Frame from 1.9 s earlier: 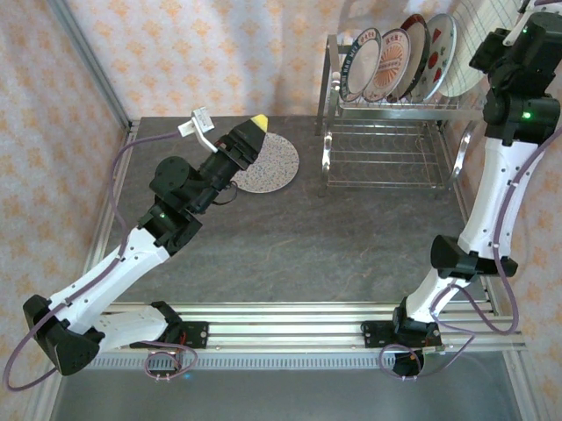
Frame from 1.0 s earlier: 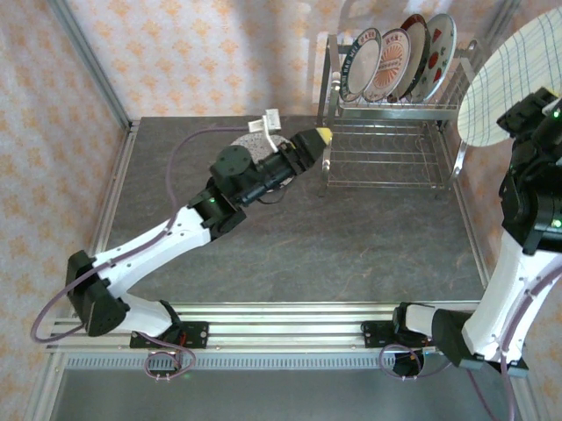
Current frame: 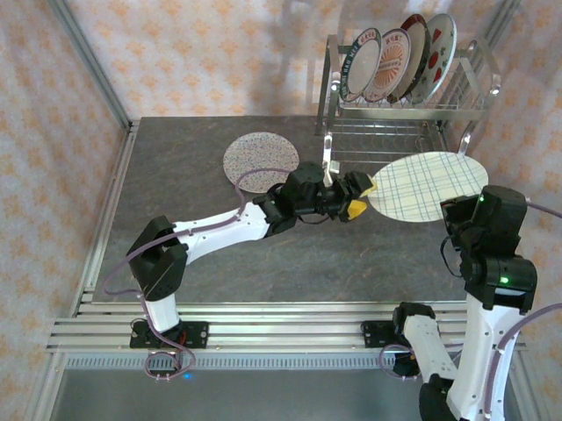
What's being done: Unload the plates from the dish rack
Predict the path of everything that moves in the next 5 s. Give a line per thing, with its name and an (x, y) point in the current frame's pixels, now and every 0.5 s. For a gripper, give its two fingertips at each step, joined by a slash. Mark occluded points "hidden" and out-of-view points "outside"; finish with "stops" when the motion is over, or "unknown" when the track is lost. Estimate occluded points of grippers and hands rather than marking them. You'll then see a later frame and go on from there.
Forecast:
cream plaid plate: (428, 187) (409, 188) (402, 188) (392, 188) (345, 181) (298, 174) (260, 168) (259, 166) (259, 160) stops
robot's left gripper: (366, 202)/(375, 185) (360, 194)/(366, 183) (361, 188)/(363, 184) (353, 184)/(353, 183) (332, 183)/(333, 182) (274, 186)/(274, 186) (230, 176)/(230, 176) (231, 171)/(232, 171) (236, 168)/(236, 168) (236, 164)/(236, 164) (236, 165)/(237, 163)
robot's right gripper: (454, 202)/(455, 203) (436, 204)/(436, 205) (428, 205)/(428, 206) (421, 198)/(422, 214) (415, 199)/(423, 225) (391, 196)/(408, 215) (331, 187)/(352, 188) (322, 179)/(344, 173) stops

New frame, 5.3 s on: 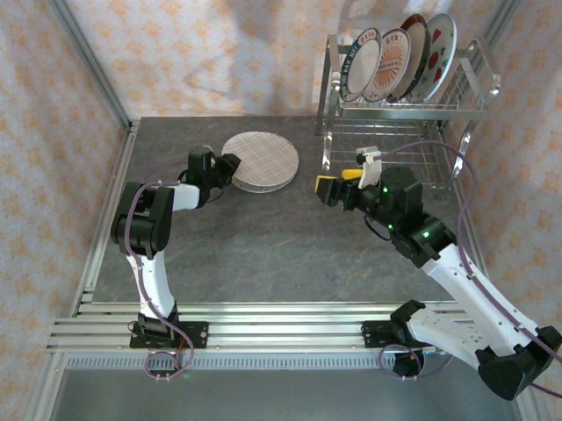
watermelon pattern plate: (432, 60) (432, 60) (432, 60) (432, 60) (432, 60) (432, 60) (432, 60) (432, 60) (433, 60) (445, 52) (457, 44)
robot's left gripper: (236, 167)/(239, 160) (230, 178)/(238, 168) (224, 177)/(235, 168) (223, 152)/(237, 142) (263, 131)/(278, 124) (278, 124)/(290, 122) (278, 119)/(289, 117) (276, 116)/(288, 114) (275, 117)/(287, 114) (277, 118)/(289, 115) (283, 116)/(294, 113)
robot's right gripper: (319, 178)/(343, 173) (320, 177)/(344, 173) (325, 177)/(350, 174) (374, 121)/(409, 123) (452, 69)/(483, 85) (443, 61)/(470, 70) (440, 59)/(459, 64) (437, 66)/(443, 67) (441, 66)/(445, 67) (442, 64)/(446, 64) (465, 51)/(470, 52)

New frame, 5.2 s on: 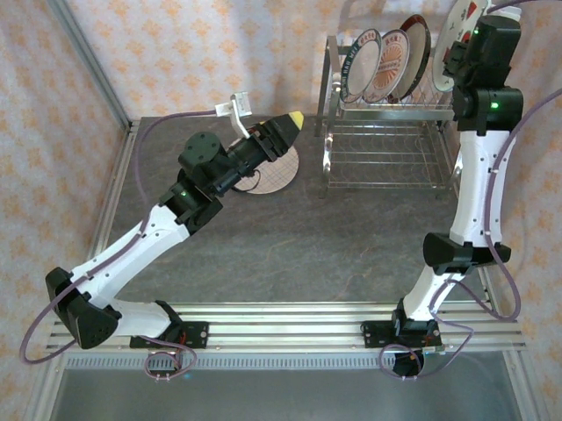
watermelon pattern plate: (462, 40) (479, 68) (456, 145) (419, 175) (400, 178) (394, 179) (378, 181) (342, 194) (301, 217) (279, 225) (273, 227)
robot's left gripper: (289, 117)/(299, 114) (318, 126)/(327, 122) (337, 152)/(346, 142) (345, 190)/(354, 173) (359, 190)/(368, 174) (363, 185)/(365, 183) (357, 182)/(359, 180) (314, 191)/(315, 190) (273, 226)/(275, 224) (255, 231)/(256, 230) (250, 232)/(252, 231)
robot's right gripper: (473, 48)/(478, 49) (492, 73)/(497, 76) (470, 162)/(474, 165) (429, 190)/(431, 194) (408, 190)/(408, 194) (403, 190)/(403, 194) (418, 175)/(427, 199) (412, 172)/(434, 185) (364, 196)/(388, 197) (333, 198)/(356, 193) (326, 201)/(347, 194)

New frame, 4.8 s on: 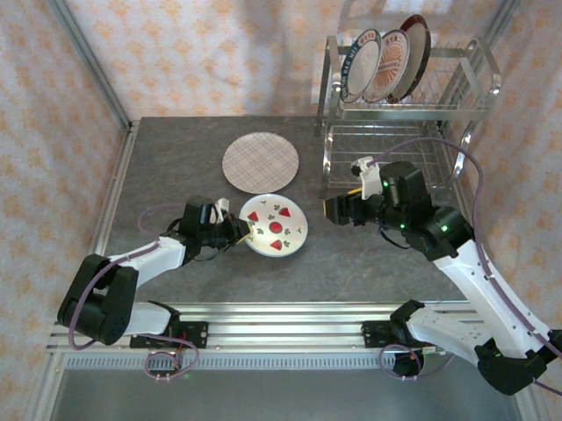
red-rimmed cream plate: (407, 59) (407, 59) (407, 59) (407, 59) (407, 59) (407, 59) (407, 59) (409, 59) (414, 60) (411, 58) (418, 47)
robot's left gripper: (251, 231)/(252, 230) (251, 235)/(252, 234) (247, 241)/(253, 236) (240, 246)/(250, 241) (214, 222)/(233, 213) (226, 166)/(245, 156) (244, 131)/(259, 123) (246, 127)/(261, 119) (246, 125)/(260, 117) (246, 125)/(260, 117) (251, 124)/(265, 117)
robot's right gripper: (327, 202)/(348, 195) (324, 200)/(345, 193) (321, 201)/(342, 193) (329, 191)/(353, 184) (418, 110)/(450, 117) (416, 64)/(449, 74) (421, 57)/(448, 66) (417, 59)/(432, 63) (431, 60)/(434, 61) (426, 58)/(430, 59) (431, 46)/(434, 46)

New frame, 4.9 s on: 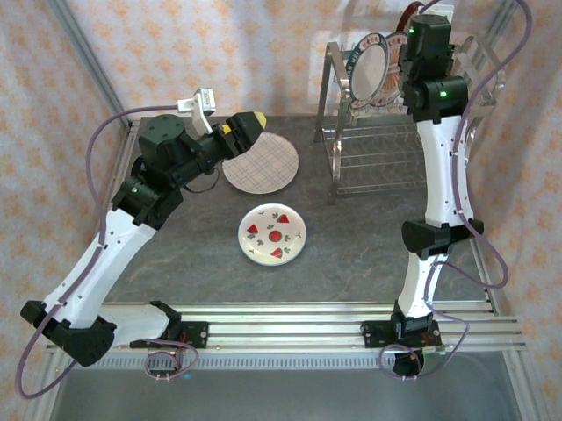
red-rimmed cream plate: (413, 49) (433, 41) (463, 66) (460, 97) (427, 131) (395, 164) (383, 168) (381, 169) (372, 175) (360, 179) (348, 183)
robot's left gripper: (248, 125)/(262, 117) (271, 125)/(285, 117) (311, 132)/(323, 121) (343, 158)/(354, 142) (346, 179)/(359, 164) (343, 190)/(358, 176) (348, 186)/(351, 183) (345, 188)/(351, 182) (342, 192)/(350, 186) (337, 188)/(338, 188) (318, 194)/(319, 193)
robot's right gripper: (430, 48)/(433, 48) (452, 39)/(456, 39) (501, 55)/(506, 56) (496, 140)/(500, 142) (443, 185)/(445, 187) (417, 182)/(419, 184) (405, 183)/(406, 186) (402, 186)/(404, 189) (395, 191)/(396, 194) (389, 195)/(390, 198) (387, 185)/(393, 202)

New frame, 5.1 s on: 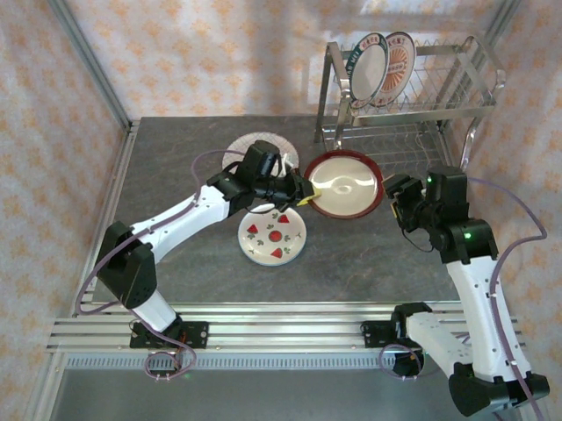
red-rimmed cream plate: (344, 184) (299, 197) (273, 223) (271, 228) stops
robot's left gripper: (315, 194)/(316, 193) (273, 205)/(274, 204) (247, 239)/(248, 239) (248, 238)/(249, 237) (250, 239)/(251, 238) (249, 239)/(253, 236) (244, 244)/(251, 241) (238, 241)/(253, 235) (236, 206)/(254, 198) (240, 127)/(252, 118) (240, 123)/(251, 114)
robot's right gripper: (386, 185)/(393, 202) (354, 182)/(370, 191) (319, 212)/(336, 204) (315, 207)/(332, 198) (312, 205)/(330, 196) (311, 204)/(329, 195) (313, 195)/(333, 186) (352, 146)/(380, 142) (427, 53)/(457, 64) (407, 59)/(423, 69) (404, 64)/(408, 65)

